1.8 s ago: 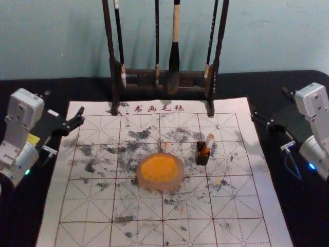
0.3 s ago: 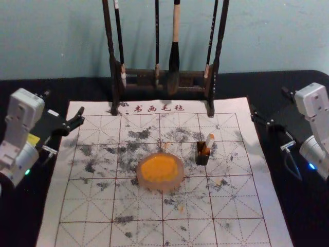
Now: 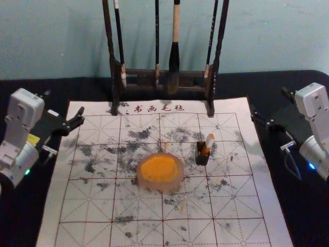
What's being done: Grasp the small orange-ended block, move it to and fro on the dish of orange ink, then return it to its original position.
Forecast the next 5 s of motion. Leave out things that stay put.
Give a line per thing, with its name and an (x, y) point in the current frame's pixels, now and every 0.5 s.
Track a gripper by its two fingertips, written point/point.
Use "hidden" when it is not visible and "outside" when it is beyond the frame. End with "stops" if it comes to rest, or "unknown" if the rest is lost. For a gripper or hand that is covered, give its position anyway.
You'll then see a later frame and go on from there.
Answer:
robot's right gripper: (253, 105)/(283, 88) (249, 113)/(278, 97) (226, 136)/(253, 121) (203, 137)/(229, 127) (197, 136)/(224, 128) (196, 136)/(223, 128) (195, 138)/(222, 129) (194, 138)/(221, 129) (198, 136)/(217, 130) (205, 134)/(212, 132) (206, 134)/(211, 133)

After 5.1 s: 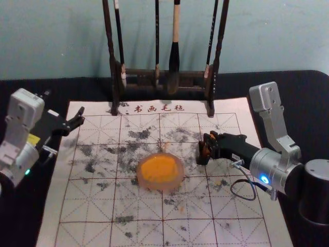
small orange-ended ink block: (208, 148) (207, 146) (210, 128) (192, 131) (178, 135) (171, 140) (163, 146) (161, 150) (160, 153) (161, 152) (164, 153)
robot's right gripper: (206, 134)/(211, 133) (205, 132)/(210, 131) (209, 113)/(214, 110) (188, 112)/(192, 108) (171, 128)/(174, 124) (160, 136)/(163, 132) (155, 134)/(158, 131) (155, 137)/(158, 133) (154, 140)/(157, 136) (155, 139)/(158, 135) (158, 139)/(161, 136)

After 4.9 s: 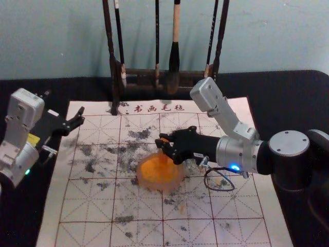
small orange-ended ink block: (163, 152) (164, 156) (164, 160) (159, 164) (155, 164) (153, 159) (156, 154) (160, 152) (165, 152) (167, 155) (164, 160)
robot's right gripper: (157, 139)/(160, 136) (159, 142)/(162, 138) (158, 147)/(161, 143) (153, 152)/(155, 148) (148, 151)/(151, 147) (145, 145)/(148, 142) (149, 141)/(152, 137) (154, 139)/(157, 135) (159, 139)/(162, 135) (162, 143)/(165, 139) (160, 148)/(163, 144)

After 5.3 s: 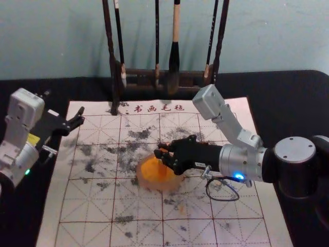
small orange-ended ink block: (162, 163) (159, 161) (155, 159) (155, 156) (159, 152) (164, 152) (166, 155) (164, 159) (160, 162) (156, 163) (153, 159)
robot's right gripper: (156, 150)/(159, 146) (149, 151)/(152, 147) (145, 147)/(148, 143) (147, 143)/(150, 139) (152, 139)/(155, 135) (156, 139)/(159, 135) (159, 142)/(162, 138) (157, 146)/(160, 143) (151, 150)/(154, 146) (147, 149)/(150, 146) (144, 146)/(147, 142)

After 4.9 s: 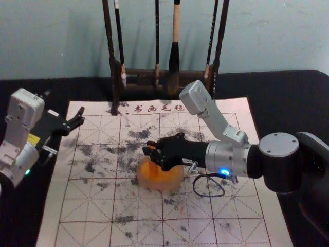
small orange-ended ink block: (153, 161) (152, 155) (156, 153) (160, 150) (166, 143) (188, 124) (211, 121) (213, 132) (211, 138) (210, 140) (208, 140)
robot's right gripper: (144, 147)/(147, 143) (144, 142)/(147, 138) (147, 139)/(150, 135) (153, 136)/(157, 132) (157, 132)/(160, 129) (183, 106)/(187, 103) (211, 105)/(215, 102) (211, 118)/(215, 116) (209, 125)/(213, 122) (207, 125)/(211, 123) (205, 124)/(210, 122)

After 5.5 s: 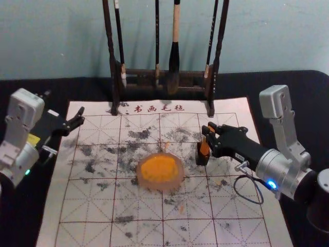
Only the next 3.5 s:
small orange-ended ink block: (207, 141) (205, 147) (203, 150) (202, 150) (200, 151) stops
robot's right gripper: (205, 126)/(209, 124) (202, 133)/(206, 130) (200, 139)/(204, 136) (199, 139)/(205, 135) (193, 142)/(210, 130) (191, 137)/(217, 120) (226, 117)/(255, 104) (230, 125)/(259, 113)

